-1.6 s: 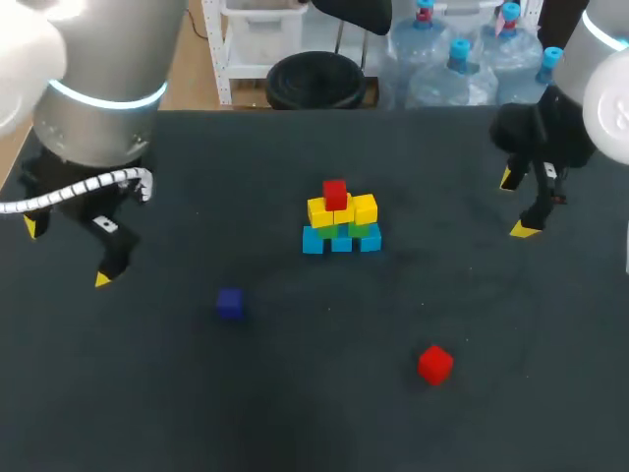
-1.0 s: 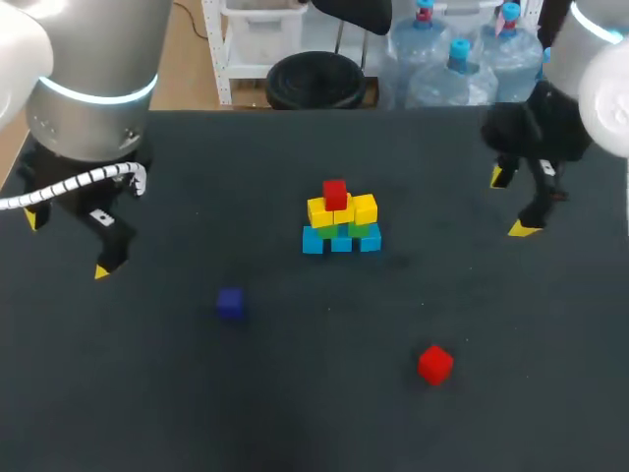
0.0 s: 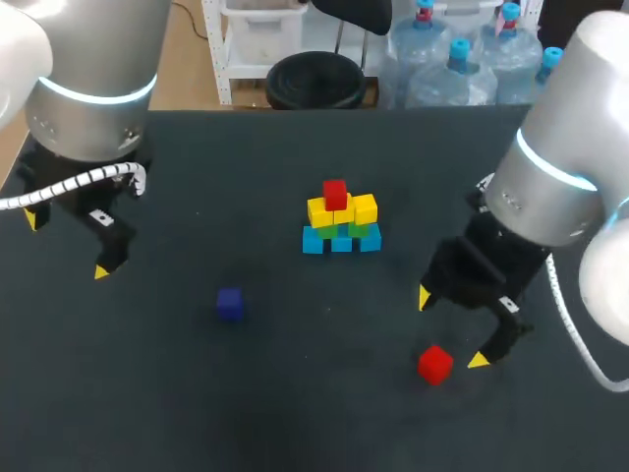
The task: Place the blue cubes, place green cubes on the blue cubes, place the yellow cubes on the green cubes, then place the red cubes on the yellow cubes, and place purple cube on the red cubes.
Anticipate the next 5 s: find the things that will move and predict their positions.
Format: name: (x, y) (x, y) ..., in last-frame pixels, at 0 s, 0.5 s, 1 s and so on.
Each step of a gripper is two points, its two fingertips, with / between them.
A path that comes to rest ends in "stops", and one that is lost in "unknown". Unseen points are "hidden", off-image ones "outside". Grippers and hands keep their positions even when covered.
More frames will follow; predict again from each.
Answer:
red cube: (435, 365) (435, 365) (435, 365) (435, 365) (435, 365) (435, 366) (435, 367) (432, 343) (426, 303) (420, 263) (411, 243)
robot's right gripper: (471, 359)/(426, 307) (454, 374)/(408, 325) (459, 381)/(414, 334) (457, 386)/(417, 339) (454, 382)/(425, 348) (451, 374)/(433, 352) (461, 390)/(420, 340) (442, 371)/(428, 353) (437, 330)/(427, 312) (425, 271)/(417, 251) (414, 248)/(406, 229)

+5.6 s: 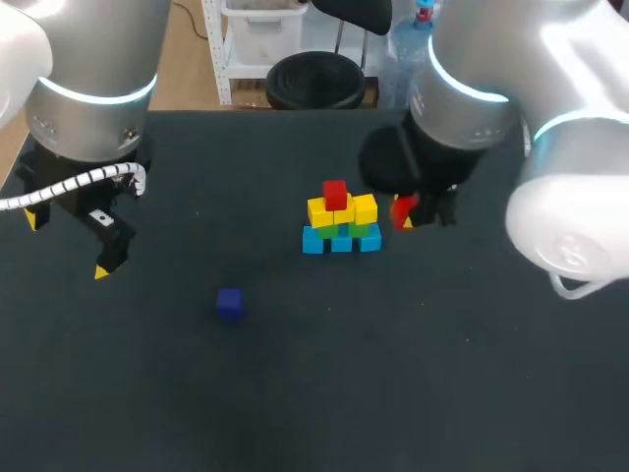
red cube: (405, 213) (383, 196) (369, 191) (365, 191) (363, 191) (361, 191) (359, 192) stops
robot's right gripper: (410, 221)/(403, 201) (387, 206)/(381, 187) (371, 197)/(364, 179) (369, 198)/(363, 181) (368, 202)/(363, 185) (366, 200)/(361, 184) (362, 199)/(357, 183) (360, 198)/(355, 182) (360, 198)/(355, 182) (361, 200)/(355, 183) (364, 207)/(352, 163)

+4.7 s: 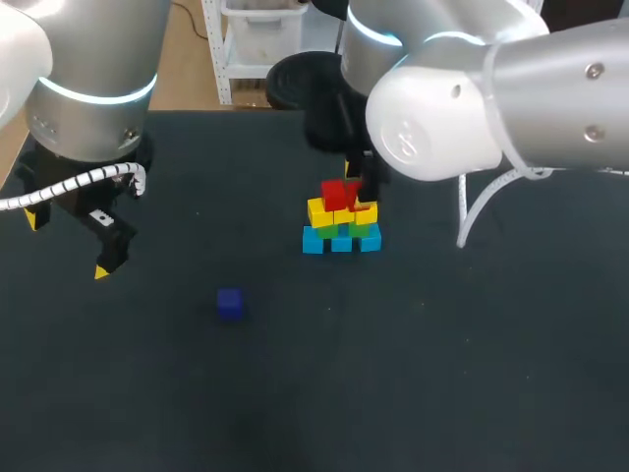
robot's left gripper: (39, 224)/(96, 269) (39, 224)/(96, 269) (39, 224)/(96, 269) (39, 224)/(96, 269) (39, 224)/(96, 269) (39, 224)/(96, 269) (50, 223)/(104, 271) (157, 296)/(191, 354) (156, 283)/(185, 339) (221, 248)/(222, 309) (235, 281)/(237, 337)
robot's right gripper: (361, 203)/(354, 179) (371, 199)/(356, 151) (402, 197)/(389, 141) (483, 200)/(483, 141) (561, 221)/(573, 164) outside stops

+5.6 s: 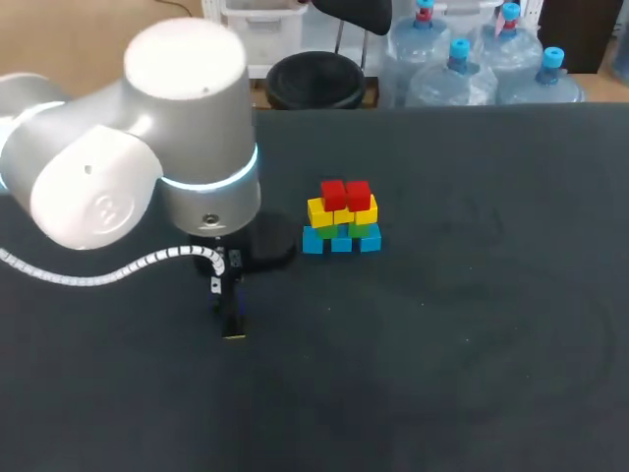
purple cube: (230, 304) (230, 304) (230, 304) (230, 304) (230, 304) (230, 304) (232, 305) (245, 271) (262, 221) (272, 192) (292, 185)
robot's left gripper: (236, 279)/(236, 332) (241, 280)/(242, 332) (237, 285)/(242, 336) (233, 290)/(237, 331) (228, 286)/(234, 337) (224, 293)/(229, 331) (224, 304)/(226, 321) (235, 263)/(237, 283) (255, 201)/(252, 221) (266, 179)/(262, 199) (276, 176)/(272, 197)

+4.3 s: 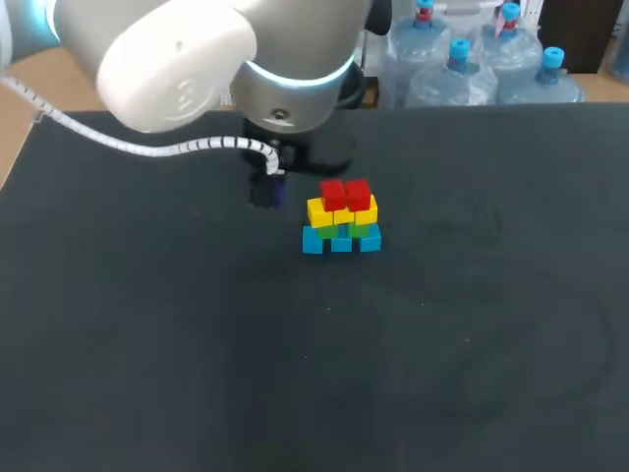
purple cube: (272, 191) (271, 193) (319, 169) (352, 157) (371, 173) (369, 181) (363, 181) (357, 173) (356, 174) (353, 176) (352, 177)
robot's left gripper: (265, 178)/(262, 199) (266, 178)/(262, 199) (321, 150)/(313, 170) (358, 143)/(352, 162) (366, 162)/(363, 180) (363, 172)/(360, 190) (353, 171)/(351, 188) (348, 166)/(347, 183) (350, 167)/(349, 183) (347, 170)/(345, 185) (344, 172)/(344, 187)

